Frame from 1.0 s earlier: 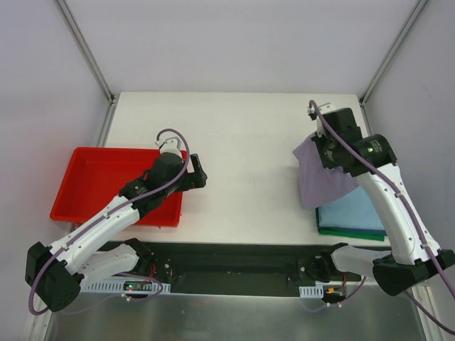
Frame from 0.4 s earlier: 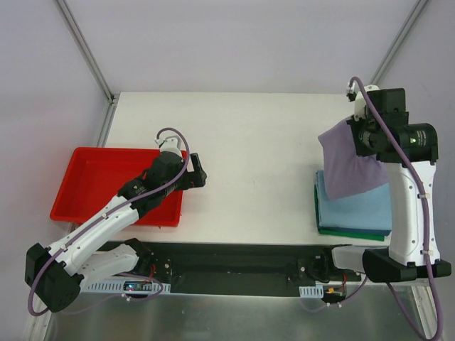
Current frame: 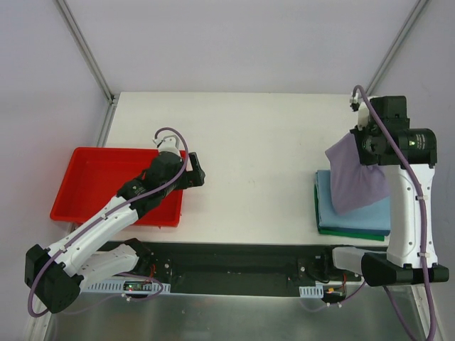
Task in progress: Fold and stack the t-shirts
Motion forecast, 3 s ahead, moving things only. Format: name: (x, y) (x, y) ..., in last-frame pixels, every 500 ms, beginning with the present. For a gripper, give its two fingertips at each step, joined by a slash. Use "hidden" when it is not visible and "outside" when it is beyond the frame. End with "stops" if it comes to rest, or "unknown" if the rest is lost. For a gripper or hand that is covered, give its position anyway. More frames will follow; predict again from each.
purple folded t-shirt: (358, 175) (346, 188) (346, 194) (347, 197) stops
robot's left gripper: (179, 176)/(203, 173) (179, 176)/(203, 173) (178, 176)/(203, 173) (178, 177)/(202, 174) (177, 177)/(202, 174) (176, 175)/(201, 172) (164, 175)/(189, 171)
robot's right gripper: (369, 158)/(370, 157) (353, 175)/(354, 175) (359, 181)/(360, 181) (373, 185)/(374, 185) (363, 190)/(392, 192) (351, 164)/(378, 175) (339, 172)/(364, 181)

